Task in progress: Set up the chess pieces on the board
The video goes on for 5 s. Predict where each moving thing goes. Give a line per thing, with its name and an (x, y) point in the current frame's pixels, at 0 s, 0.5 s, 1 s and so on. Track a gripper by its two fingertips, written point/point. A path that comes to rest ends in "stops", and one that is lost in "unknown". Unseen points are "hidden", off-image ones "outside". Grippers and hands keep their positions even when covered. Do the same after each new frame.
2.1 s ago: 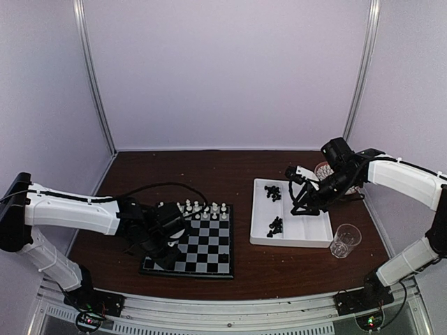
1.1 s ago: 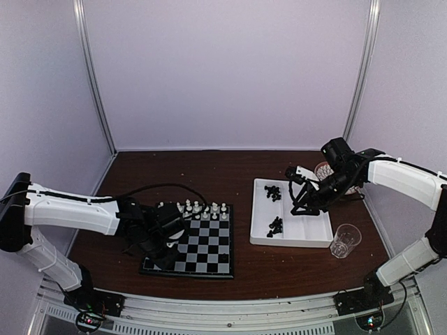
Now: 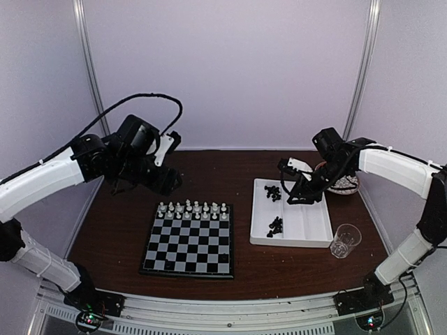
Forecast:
black chess bishop: (270, 234) (270, 234) (270, 234) (270, 234) (270, 234) (271, 233) (270, 230) (256, 223) (219, 243) (208, 265) (204, 265)
robot's left gripper: (165, 175)/(181, 184) (171, 178)/(185, 186) (173, 176)/(186, 184) (173, 176)/(186, 184) (173, 176)/(186, 184) (174, 177)/(187, 185) (175, 178)/(188, 186) (174, 177)/(187, 185) (172, 176)/(185, 184) (169, 173)/(182, 180) (167, 171)/(180, 178)
robot's right gripper: (288, 203)/(290, 196) (275, 222)/(276, 216) (270, 229)/(271, 225) (269, 232)/(270, 229) (269, 233)/(270, 231) (270, 229)/(270, 228) (271, 223)/(271, 223) (258, 216)/(258, 216) (219, 233)/(219, 232) (204, 258)/(204, 258) (200, 260)/(200, 260)

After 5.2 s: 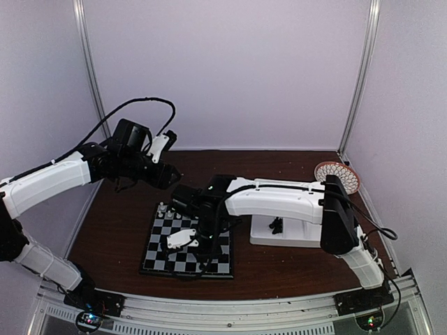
black chess pawn: (279, 227) (279, 227) (279, 227) (279, 227) (279, 227) (279, 227) (279, 227) (279, 227) (278, 219) (275, 202) hidden
robot's right gripper: (200, 261)/(200, 261) (200, 262)/(199, 261) (200, 266)/(199, 260) (220, 239)/(219, 233) (271, 210)/(272, 207) (275, 219)/(276, 217) (275, 219)/(276, 215) (278, 220)/(279, 215) (279, 218)/(280, 216) (273, 203)/(273, 202) (223, 226)/(223, 224)

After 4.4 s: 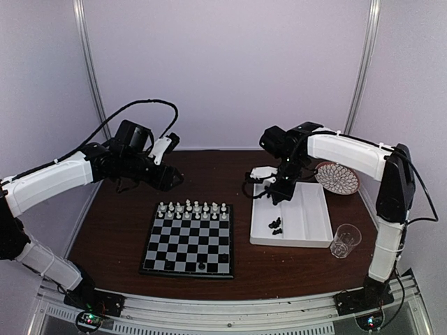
black chess pawn: (275, 202) hidden hidden (213, 258) stops
robot's left gripper: (170, 174)/(183, 181) (169, 174)/(182, 181) (155, 165)/(169, 171) (153, 164)/(167, 169) (153, 163)/(167, 169) (154, 164)/(168, 169) (154, 164)/(168, 169) (154, 164)/(169, 169) (156, 166)/(170, 171) stops
robot's right gripper: (275, 202)/(276, 200) (229, 221)/(229, 219) (211, 251)/(211, 250) (211, 256)/(211, 254) (213, 258)/(212, 257) (213, 258)/(213, 255) (210, 255)/(209, 248) (246, 211)/(247, 205) (275, 217)/(276, 213) (274, 223)/(275, 219) (273, 225)/(275, 221)

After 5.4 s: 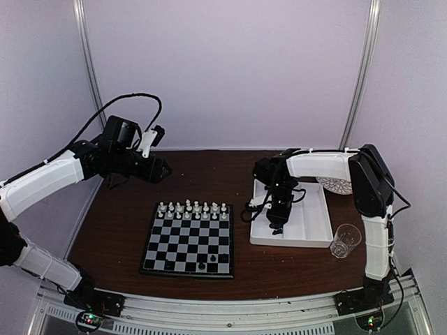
black chess pawn: hidden (277, 218) (251, 216) hidden hidden (203, 257) stops
robot's right gripper: (277, 228)/(278, 224) (278, 220)/(278, 219) (250, 218)/(250, 216) (198, 242)/(198, 240) (203, 252)/(202, 250) (204, 256)/(204, 254) (204, 257)/(204, 255) (205, 259)/(204, 255) (204, 258)/(203, 252) (229, 224)/(229, 217) (272, 219)/(273, 215)

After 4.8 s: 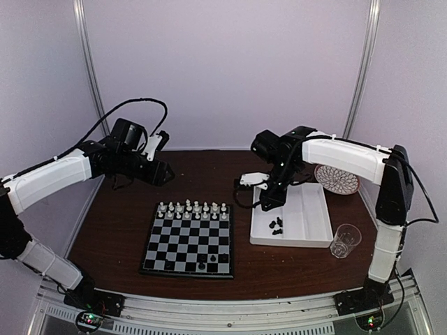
black chess pawn: (272, 225) (272, 225) (272, 225) hidden hidden hidden (263, 218) stops
robot's right gripper: (263, 211)/(264, 206) (274, 223)/(275, 218) (271, 226)/(272, 221) (269, 228)/(271, 221) (271, 228)/(273, 221) (269, 220)/(270, 216) (270, 205)/(272, 202) (265, 219)/(270, 213) (265, 224)/(269, 219) (261, 222)/(266, 217) (261, 220)/(265, 216)

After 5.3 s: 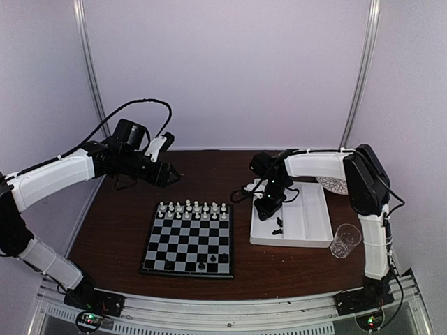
black chess pawn: (263, 218) (267, 210) (263, 197) hidden hidden hidden hidden hidden (174, 233) (147, 255) (149, 257)
robot's left gripper: (168, 174)/(180, 178) (176, 178)/(187, 181) (225, 194)/(233, 195) (252, 203)/(257, 196) (263, 200)/(266, 193) (268, 201)/(269, 197) (269, 204)/(269, 203) (248, 198)/(249, 198) (166, 237)/(167, 238) (140, 257)/(141, 258) (154, 259)/(155, 260)
robot's right gripper: (263, 219)/(265, 216) (267, 208)/(269, 205) (268, 206)/(268, 202) (273, 206)/(273, 201) (272, 207)/(272, 202) (271, 207)/(271, 202) (271, 206)/(271, 201) (290, 196)/(292, 184) (295, 209)/(298, 199) stops

